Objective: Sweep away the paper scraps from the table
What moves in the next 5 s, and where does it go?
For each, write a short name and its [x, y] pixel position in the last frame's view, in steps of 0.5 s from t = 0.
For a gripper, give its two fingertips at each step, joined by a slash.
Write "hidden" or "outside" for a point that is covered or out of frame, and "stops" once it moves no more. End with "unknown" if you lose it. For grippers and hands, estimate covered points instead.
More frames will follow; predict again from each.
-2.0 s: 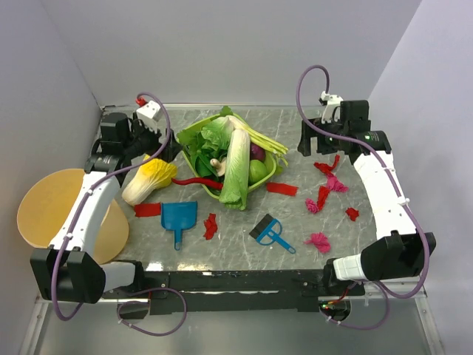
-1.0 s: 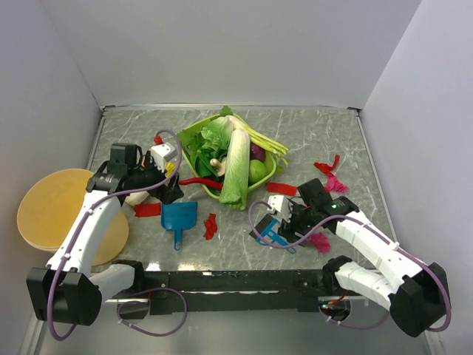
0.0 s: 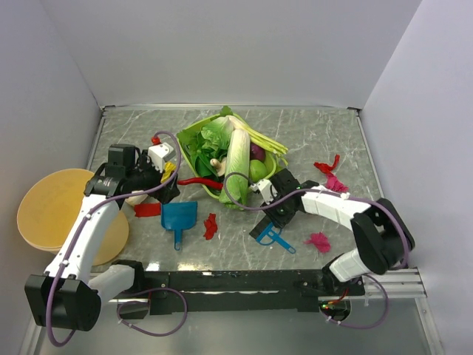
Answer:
blue hand brush: [271, 233] [275, 229] [267, 200] [246, 160] [235, 156] [232, 149] [228, 155] [226, 146] [224, 145] [225, 153] [226, 157]
robot's left gripper: [162, 177]/[179, 192] [161, 175]/[178, 190] [182, 139]/[195, 156] [215, 139]/[223, 152] [219, 141]/[229, 151] [225, 148]/[229, 153] [227, 152]/[227, 152] [225, 141]/[225, 141] [221, 134]/[223, 143] [218, 128]/[222, 150] [226, 153]/[226, 153]
robot's right gripper: [275, 226]/[279, 221] [279, 221]/[279, 221] [274, 182]/[274, 182] [253, 141]/[253, 141] [238, 140]/[238, 140] [233, 131]/[233, 131] [250, 140]/[262, 125] [245, 164]/[247, 151] [243, 157]/[243, 157] [250, 160]/[250, 160] [249, 160]/[249, 159]

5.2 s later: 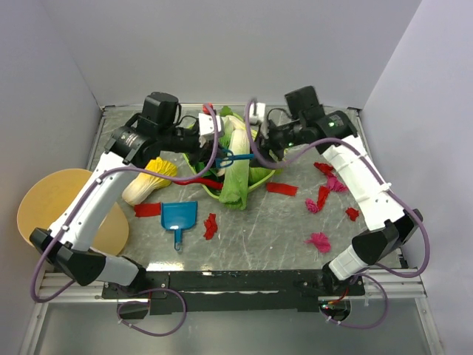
blue hand brush: [227, 158] [229, 149] [231, 147] [231, 147] [234, 146] [264, 148] [277, 153] [281, 153] stops
robot's left gripper: [226, 154]/[226, 154] [222, 137]/[222, 137] [223, 137]/[223, 137] [224, 136]/[224, 137] [224, 131]/[225, 139] [189, 162]/[202, 178] [177, 206]/[183, 220] [186, 216]/[191, 226] [189, 227]/[190, 230] [182, 234]/[182, 234] [182, 236]/[182, 236]
robot's right gripper: [250, 164]/[252, 148] [261, 141]/[261, 125] [250, 137]/[247, 128] [241, 140]/[240, 135] [241, 139]/[241, 138] [277, 142]/[277, 142] [286, 153]/[287, 152] stops

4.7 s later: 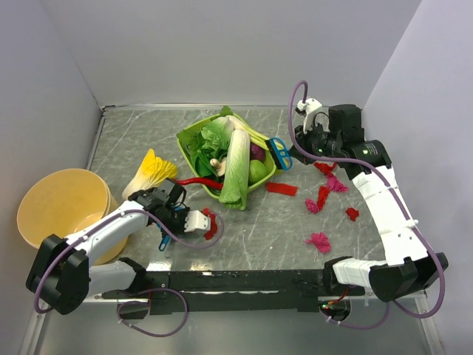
blue hand brush: [282, 154] [282, 154] [282, 154] [280, 155] [279, 155] [279, 152] [278, 151] [274, 145] [227, 143] [173, 178] [150, 192]
blue dustpan: [177, 223] [184, 225] [188, 225] [190, 224] [191, 224] [191, 224] [193, 221] [187, 213] [149, 150] [94, 110] [83, 105]
crumpled red paper scrap: [211, 226] [211, 227] [212, 227] [213, 227] [213, 227] [213, 228] [216, 232] [217, 235] stops
robot's left gripper: [181, 233]/[181, 233] [187, 234]/[187, 234] [187, 214]/[185, 232] [171, 223]/[178, 242] [168, 230]/[177, 243] [170, 231]/[175, 238] [171, 236]/[173, 239] [163, 227]/[165, 231] [149, 183]/[153, 186] [106, 136]/[112, 137] [99, 135]/[105, 135]
robot's right gripper: [290, 151]/[290, 151] [290, 151]/[290, 151] [290, 151]/[290, 151] [287, 152]/[288, 152] [287, 153]/[288, 152] [287, 150]/[288, 149] [287, 149]/[287, 149] [283, 147]/[284, 147] [244, 131]/[244, 131] [179, 168]/[179, 168] [153, 190]/[153, 190]

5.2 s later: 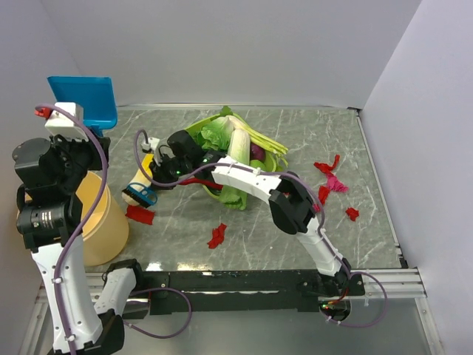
blue hand brush: [143, 194] [146, 202] [181, 215] [196, 212] [207, 216] [263, 219] [285, 213] [293, 201] [297, 200] [300, 201] [305, 198]
blue dustpan: [85, 106] [95, 110] [102, 114] [110, 117] [119, 114] [154, 124] [201, 172] [207, 244] [220, 247] [229, 242] [230, 239]
flat red paper scrap: [140, 215] [138, 216] [177, 228] [195, 229] [214, 231] [258, 234] [271, 234] stops
crumpled red paper scrap: [217, 236] [217, 236] [217, 236] [217, 236] [232, 233] [267, 226] [279, 222] stops
robot's left gripper: [102, 137]/[108, 137] [109, 140]/[115, 141] [114, 143]/[120, 144] [122, 146]/[128, 148] [125, 144]/[130, 145] [153, 146]/[157, 148] [185, 189]/[186, 194] [180, 244]/[178, 248] [199, 239]/[198, 244] [206, 234]/[206, 246] [198, 238]/[198, 245]
robot's right gripper: [150, 189]/[151, 189] [153, 199]/[153, 199] [182, 210]/[182, 209] [201, 205]/[201, 204] [202, 215]/[202, 214] [279, 214]/[279, 214] [289, 207]/[290, 207] [298, 195]/[298, 195] [302, 198]/[302, 198] [305, 198]/[305, 197] [307, 197]/[308, 197]

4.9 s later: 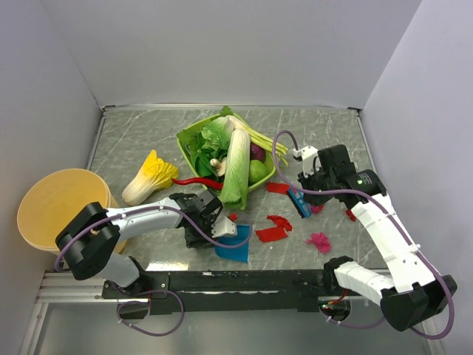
blue hand brush: [300, 202] [320, 189] [331, 190] [319, 195] [284, 198] [288, 196] [294, 198] [288, 205] [282, 210] [292, 199] [306, 200]
blue dustpan: [228, 242] [233, 232] [232, 237] [237, 235] [244, 231] [244, 231] [244, 231] [251, 229] [259, 225] [258, 220] [252, 223]
crumpled red paper scrap: [279, 222] [279, 222] [279, 222] [279, 222] [279, 224] [279, 224] [279, 225] [282, 226] [273, 230] [267, 224] [259, 228]
flat red paper strip: [282, 189] [282, 189] [282, 189] [281, 189] [274, 189] [268, 190] stops
small pink paper ball: [312, 206] [312, 206] [312, 206] [309, 206] [281, 212] [281, 211] [281, 210] [275, 214] hidden hidden hidden
twisted red paper scrap: [322, 197] [322, 197] [322, 197] [318, 199] [296, 204] [295, 206] [293, 208] [287, 217] [280, 211] [286, 207] [293, 208]
robot's left gripper: [198, 236]/[198, 247] [203, 236]/[203, 236] [198, 240]/[198, 240] [206, 237]/[206, 238] [211, 236]/[211, 237] [211, 235]/[211, 236] [208, 233]/[208, 233] [220, 229]/[220, 229] [230, 228]/[230, 228] [227, 222]/[227, 223] [220, 227]/[220, 227]
robot's right gripper: [305, 198]/[306, 198] [326, 184]/[327, 183] [330, 185]/[331, 185] [319, 192]/[320, 192] [289, 192]/[289, 192] [307, 180]/[307, 179] [308, 187]/[309, 187] [292, 200]/[292, 199] [286, 205]/[286, 205] [300, 193]/[301, 193] [310, 197]/[311, 196]

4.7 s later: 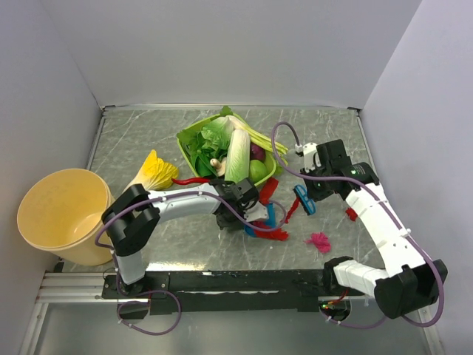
blue hand brush: [305, 199] [307, 202] [297, 218] [286, 226] [273, 229] [271, 221] [281, 214] [297, 202] [298, 198] [300, 195] [302, 189]
flat red paper scrap: [271, 234] [262, 237] [264, 238] [263, 237] [261, 235] [258, 231] stops
robot's left gripper: [225, 224]/[225, 225] [217, 228]/[217, 228] [217, 227]/[217, 227] [220, 227]/[221, 236] [217, 228]/[218, 236] [218, 229]/[219, 235] [221, 229]/[222, 235] [224, 228]/[225, 234] [222, 227]/[224, 235] [224, 232]/[224, 233] [220, 229]/[220, 231]
robot's right gripper: [309, 195]/[310, 195] [311, 198]/[312, 197] [301, 207]/[302, 207] [298, 231]/[298, 231] [296, 237]/[296, 237] [288, 219]/[288, 218] [296, 217]/[297, 216] [304, 198]/[305, 197] [303, 196]/[304, 196] [305, 194]/[305, 194] [309, 186]/[309, 186]

